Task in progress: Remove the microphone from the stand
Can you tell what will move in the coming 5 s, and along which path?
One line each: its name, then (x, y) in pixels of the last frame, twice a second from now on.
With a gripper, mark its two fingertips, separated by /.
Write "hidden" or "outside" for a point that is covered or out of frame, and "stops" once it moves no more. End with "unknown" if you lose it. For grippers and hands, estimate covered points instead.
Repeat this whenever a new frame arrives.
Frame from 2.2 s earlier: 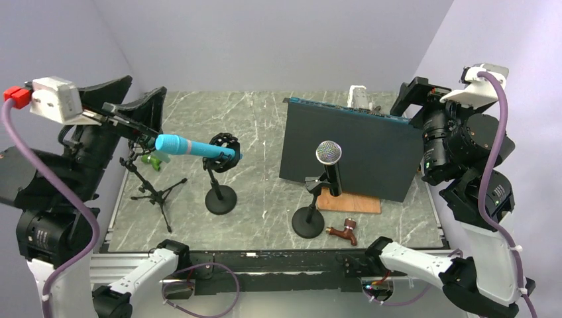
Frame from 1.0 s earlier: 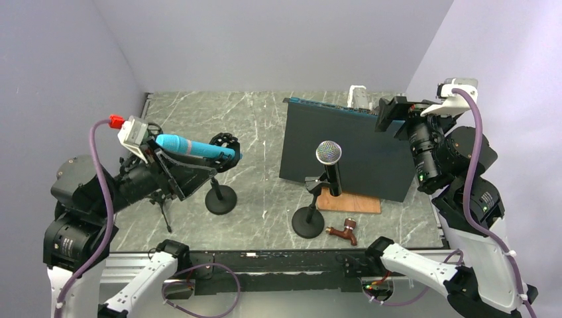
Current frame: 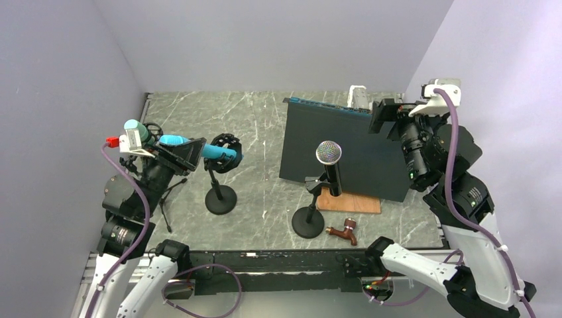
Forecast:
blue microphone: (197, 148) (187, 141) (192, 121) (231, 93) (248, 99) (246, 109) (235, 121) (233, 125) (234, 121) (234, 123) (235, 126)
robot's left gripper: (195, 138)/(204, 137) (194, 132)/(203, 131) (175, 107)/(186, 110) (234, 79)/(245, 79) (252, 75)/(263, 74) (241, 102)/(251, 100) (237, 122)/(248, 121) (236, 122)/(245, 121) (236, 112)/(246, 110) (234, 110)/(244, 108) (227, 106)/(247, 103)
robot's right gripper: (375, 100)/(414, 100) (364, 101)/(402, 99) (365, 103)/(402, 101) (365, 106)/(402, 104) (367, 111)/(404, 108) (368, 114)/(404, 111) (359, 114)/(395, 110) (356, 114)/(391, 110) stops

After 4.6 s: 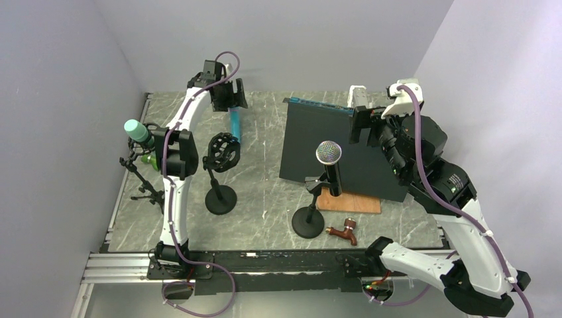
robot's left gripper: (230, 111)/(248, 107) (225, 98)/(246, 94) (212, 51)/(235, 51) (176, 108)/(205, 114) (188, 163)/(208, 162) (189, 156)/(202, 154) (194, 155)/(204, 154) (192, 156)/(208, 154) (197, 159)/(209, 157) (196, 153)/(204, 151) (201, 154)/(209, 152)
robot's right gripper: (352, 115)/(387, 111) (352, 115)/(386, 111) (352, 79)/(390, 77) (268, 71)/(301, 60) (219, 133)/(249, 111) (255, 124)/(287, 103) (258, 121)/(290, 100) (256, 122)/(288, 102) stops

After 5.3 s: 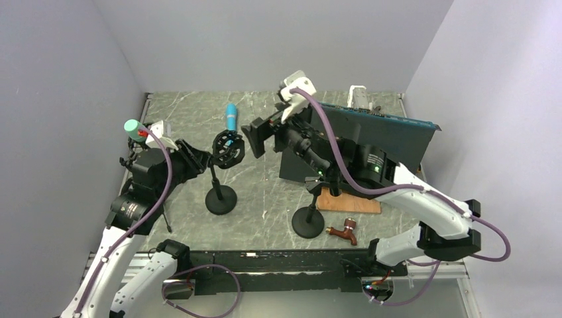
black round-base stand with shock mount: (223, 174) (222, 177) (220, 183) (220, 184) (221, 182) (222, 183) (220, 185) (219, 187) (219, 181) (235, 149) (252, 121)
robot's left gripper: (202, 158)/(210, 155) (202, 162)/(210, 157) (192, 180)/(208, 172) (184, 181)/(210, 173) (191, 163)/(217, 163) (208, 159)/(225, 162) (216, 164)/(224, 165) (213, 175)/(220, 175) (211, 171)/(218, 171) (231, 133)/(237, 133) (251, 100)/(257, 99)
robot's right gripper: (243, 125)/(274, 105) (208, 155)/(233, 132) (207, 166)/(223, 147) (209, 174)/(227, 155) (228, 146)/(255, 123) (232, 147)/(260, 125) (232, 148)/(260, 126) (232, 149)/(260, 127) (231, 150)/(259, 128) (263, 133)/(294, 112) (315, 120)/(348, 104)

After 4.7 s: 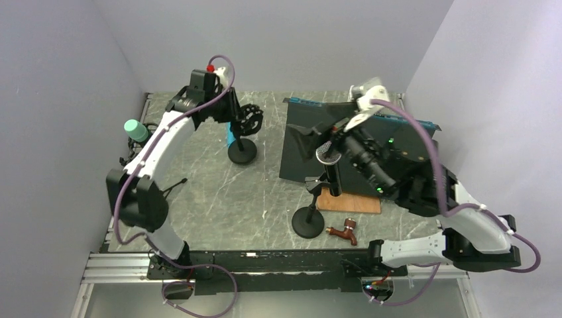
black round-base stand with shock mount: (244, 134) (257, 111) (267, 102) stops
black microphone with silver grille: (331, 165) (331, 165) (331, 165) (331, 165) (331, 165) (331, 165) (331, 165) (331, 165) (335, 161) (350, 153) (358, 150)
black round-base stand with clip: (311, 210) (311, 210) (311, 210) (311, 210) (311, 210) (311, 210) (311, 210) (311, 210) (310, 210) (293, 200) (273, 188)
robot's left gripper: (241, 118)/(246, 117) (255, 94)/(260, 93) (253, 91)/(271, 87) (249, 67)/(269, 67) (277, 127)/(288, 147) (296, 157)/(307, 183) (314, 170)/(322, 198) (318, 175)/(324, 196) (319, 182)/(322, 190) (304, 173)/(308, 182) (276, 162)/(283, 170)
robot's right gripper: (290, 122)/(323, 103) (317, 123)/(350, 108) (319, 125)/(351, 112) (321, 125)/(354, 113) (322, 156)/(348, 130) (300, 163)/(325, 141) (315, 160)/(337, 141) (312, 158)/(329, 145) (315, 156)/(329, 144) (342, 142)/(358, 132) (338, 140)/(355, 131)

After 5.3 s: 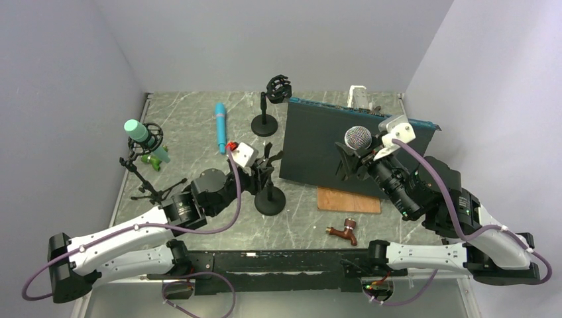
black microphone with silver grille: (353, 151) (346, 154) (342, 155) (324, 158) (320, 162) (303, 157) (255, 127) (234, 118) (237, 125) (235, 127) (234, 130)
robot's left gripper: (266, 163)/(275, 169) (268, 179)/(276, 184) (265, 179)/(280, 189) (298, 160)/(307, 187) (323, 163)/(327, 189) (317, 164)/(319, 175) (261, 125)/(269, 130) (238, 125)/(246, 125) (236, 121)/(244, 120) (234, 126)/(242, 125) (230, 127)/(247, 125)
robot's right gripper: (336, 141)/(352, 131) (329, 144)/(345, 134) (325, 146)/(341, 136) (308, 151)/(322, 140) (302, 155)/(314, 144) (297, 160)/(321, 139) (328, 150)/(353, 133) (319, 150)/(346, 136) (332, 149)/(359, 139) (333, 148)/(360, 139) (328, 147)/(357, 138)

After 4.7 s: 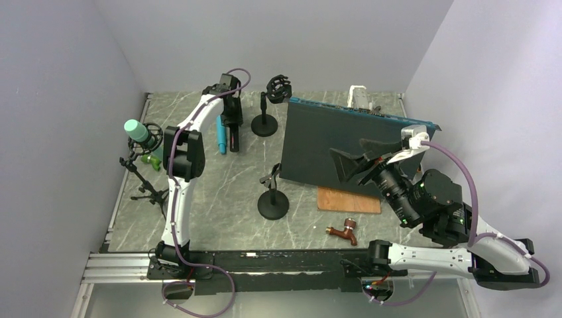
mint green microphone: (147, 141) (147, 141) (147, 141) (147, 141) (147, 141) (147, 141) (147, 141) (147, 141) (147, 141) (136, 129) (121, 114)
robot's left gripper: (234, 127)/(241, 126) (230, 127)/(247, 125) (229, 96)/(248, 94) (203, 84)/(226, 87) (130, 129)/(161, 126) (123, 133)/(143, 124) (126, 135)/(144, 126) (129, 129)/(143, 121) (132, 130)/(145, 123) (122, 118)/(136, 111) (98, 105)/(116, 98)
robot's right gripper: (330, 147)/(358, 139) (328, 147)/(357, 138) (323, 147)/(352, 138) (313, 149)/(342, 138) (305, 150)/(335, 137) (299, 153)/(329, 138) (300, 152)/(329, 138) stops

